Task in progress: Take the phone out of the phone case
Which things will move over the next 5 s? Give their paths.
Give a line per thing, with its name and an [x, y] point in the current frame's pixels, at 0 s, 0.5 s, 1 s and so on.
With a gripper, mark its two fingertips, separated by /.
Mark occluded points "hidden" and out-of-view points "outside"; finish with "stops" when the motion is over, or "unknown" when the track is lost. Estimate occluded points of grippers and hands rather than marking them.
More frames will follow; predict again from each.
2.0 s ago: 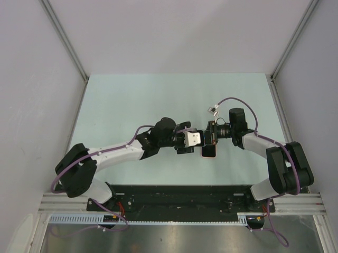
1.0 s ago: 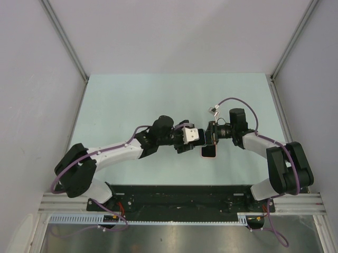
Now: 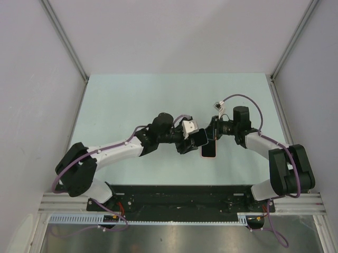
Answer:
black phone: [196, 140] [178, 124] [159, 109] [147, 101] [145, 101] [143, 101] stops
clear phone case with white ring: [200, 134] [200, 128] [200, 123] [202, 121] [204, 119] [205, 117] [205, 117] [205, 117] [203, 119] [200, 122] [195, 132]
robot's left gripper: [193, 133]/[198, 147] [181, 120]/[188, 131] [154, 103]/[165, 108] [142, 96]/[154, 97] [140, 97]/[152, 96] [138, 100]/[149, 99] [138, 101]/[149, 99] [138, 101]/[149, 99] [137, 101]/[151, 99] [138, 92]/[152, 90] [161, 95]/[170, 104]
robot's right gripper: [198, 135]/[198, 135] [203, 130]/[203, 130] [206, 127]/[206, 127] [208, 125]/[208, 124] [209, 123]/[210, 122] [210, 122]/[211, 122] [211, 122]/[211, 121] [211, 121]/[211, 121] [211, 121]/[212, 121] [209, 124]/[209, 123] [200, 136]/[200, 136]

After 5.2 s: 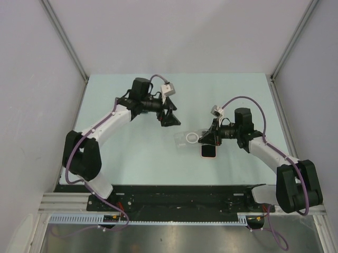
clear phone case with white ring: [191, 138] [190, 143] [189, 145] [189, 146] [189, 147] [188, 145] [183, 123] [171, 109] [165, 101] stops
robot's left gripper: [176, 109]/[180, 123] [188, 131]/[187, 147] [188, 140]/[188, 151] [188, 145]/[188, 150] [189, 147]/[189, 148] [189, 146]/[189, 147] [182, 122]/[183, 123] [167, 103]/[168, 103] [164, 101]/[165, 100] [159, 101]/[163, 100] [156, 102]/[164, 100]
robot's right gripper: [198, 140]/[198, 139] [196, 145]/[196, 144] [195, 147]/[196, 146] [195, 148]/[195, 147] [195, 149]/[195, 148] [195, 150]/[199, 137] [201, 136]/[208, 125] stops

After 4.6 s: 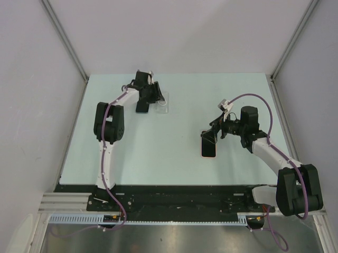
phone in pink case: [209, 144] [209, 144] [209, 144] [209, 144] [209, 144] [209, 144] [207, 144] [206, 144] [203, 142] stops
robot's left gripper: [158, 102]/[164, 100] [156, 102]/[164, 100] [154, 101]/[166, 98] [151, 88]/[166, 88] [123, 97]/[142, 101] [113, 102]/[132, 105] [112, 103]/[132, 107] [113, 104]/[132, 108] [115, 106]/[134, 110] stops
robot's right gripper: [201, 134]/[209, 124] [201, 135]/[209, 124] [202, 133]/[212, 122] [210, 126]/[224, 121] [205, 132]/[220, 129] [202, 141]/[217, 139] [199, 145]/[215, 141] [199, 144]/[211, 139] [196, 145]/[204, 136] [195, 146]/[206, 135] [196, 148]/[206, 138]

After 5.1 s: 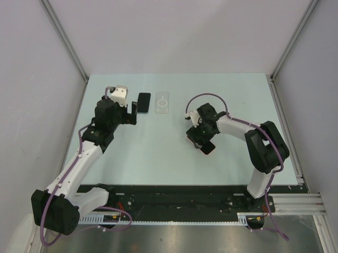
phone in pink case: [202, 142] [202, 142] [202, 143] [200, 142] [197, 137] [192, 134] [186, 130] [185, 129] [183, 129] [183, 129] [180, 123]
robot's left gripper: [117, 107]/[135, 111] [117, 108]/[136, 112] [120, 108]/[139, 112] [137, 111]/[152, 117] [154, 112]/[165, 116] [168, 117]/[177, 121] [176, 125]/[184, 128] [180, 129]/[186, 131] [184, 131]/[187, 133] [185, 132]/[186, 132] [180, 128]/[181, 129]
robot's right gripper: [196, 148]/[206, 138] [196, 147]/[205, 137] [197, 147]/[205, 137] [196, 149]/[203, 138] [194, 140]/[200, 128] [190, 139]/[195, 126] [187, 135]/[193, 121] [185, 136]/[191, 122] [184, 137]/[189, 122] [184, 137]/[190, 122] [188, 132]/[196, 113]

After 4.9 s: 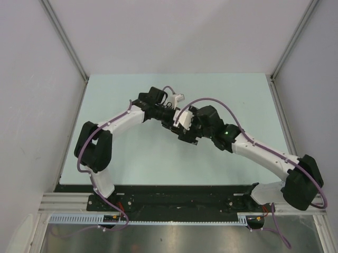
phone in pink case: [182, 128] [176, 112] [178, 111] [179, 111] [182, 109] [184, 114] [186, 119] [187, 123] [185, 121] stops
robot's left gripper: [182, 131]/[183, 131] [174, 115]/[175, 115] [176, 113]/[177, 113] [175, 113]/[175, 114] [179, 111]/[180, 112] [183, 117]/[183, 118] [186, 125]/[187, 125] [186, 125]/[186, 126] [183, 123]/[183, 123] stops
robot's right gripper: [186, 135]/[193, 116] [203, 119]/[216, 103] [205, 119]/[217, 105] [206, 110]/[216, 100] [208, 101]/[215, 93] [211, 102]/[215, 98] [203, 108]/[206, 103] [202, 107]/[205, 104] [198, 109]/[200, 107] [196, 109]/[197, 108] [195, 109]/[196, 108]

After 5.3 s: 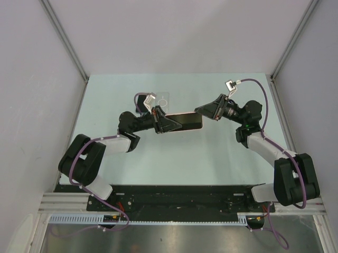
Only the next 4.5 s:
phone in pink case: [184, 122] [183, 123] [183, 123] [183, 123] [182, 120] [182, 119] [181, 119] [181, 119] [182, 121] [187, 141]
robot's left gripper: [182, 124]/[182, 125] [182, 125]/[182, 126] [181, 125]/[181, 126] [181, 125]/[181, 126] [180, 120]/[180, 121] [180, 121]/[180, 122] [180, 122]/[180, 123] [180, 123]/[180, 124] [181, 125]/[181, 126] [185, 147]/[184, 148]

